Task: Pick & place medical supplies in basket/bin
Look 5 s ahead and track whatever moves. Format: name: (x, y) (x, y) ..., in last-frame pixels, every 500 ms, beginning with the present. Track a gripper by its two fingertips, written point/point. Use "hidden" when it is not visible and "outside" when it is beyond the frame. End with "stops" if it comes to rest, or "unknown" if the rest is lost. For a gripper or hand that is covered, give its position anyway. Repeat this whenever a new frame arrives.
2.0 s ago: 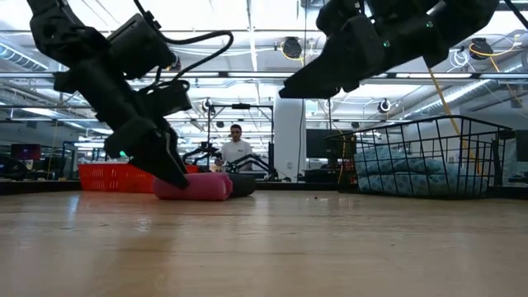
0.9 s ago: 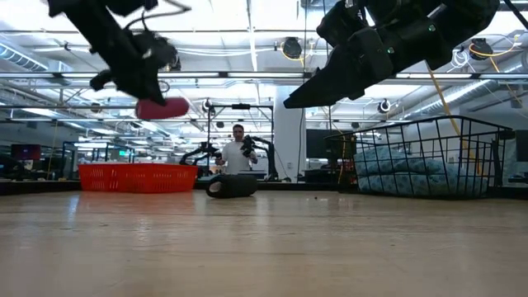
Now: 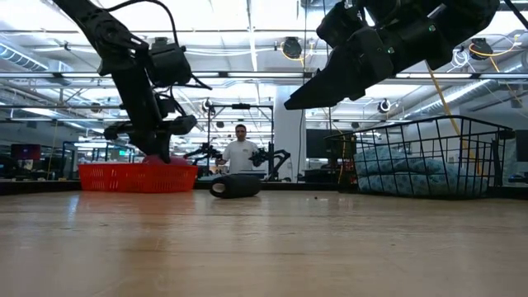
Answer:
black bandage roll: (236, 186) (236, 186) (236, 186) (235, 186) (228, 177) (214, 156) (171, 125) (157, 145) (157, 157) (160, 161) (163, 161)
robot's left gripper: (164, 163)/(168, 163) (160, 164)/(177, 164) (202, 131)/(216, 123) (224, 153)/(239, 147) (224, 190)/(251, 184) (221, 187)/(235, 185) (168, 119)/(174, 120) (157, 148)/(161, 149) (151, 163)/(158, 166) (154, 161)/(169, 166) (151, 94)/(166, 94)
robot's right gripper: (295, 98)/(291, 103) (296, 99)/(292, 104) (299, 100)/(294, 105) (309, 92)/(305, 98) (309, 93)/(305, 98) (310, 93)/(306, 99) (312, 97)/(307, 101) (312, 97)/(307, 101) (312, 97)/(307, 101) (312, 97)/(307, 101) (329, 58)/(324, 68)

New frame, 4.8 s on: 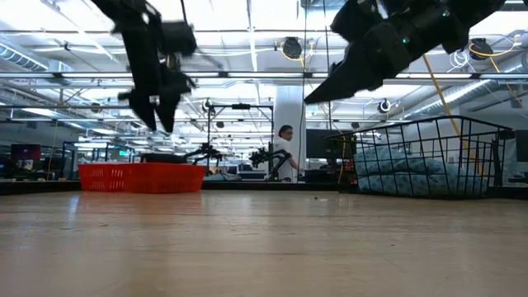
robot's left gripper: (156, 139)/(171, 140) (140, 56)/(146, 40) (134, 63)/(123, 44) (114, 54)/(87, 34) (113, 58)/(79, 34) (113, 68)/(79, 44) stops
robot's right gripper: (314, 93)/(309, 98) (385, 20)/(376, 38) (410, 16)/(397, 37) outside/(405, 26) (439, 0)/(411, 27) (457, 17)/(421, 42) stops

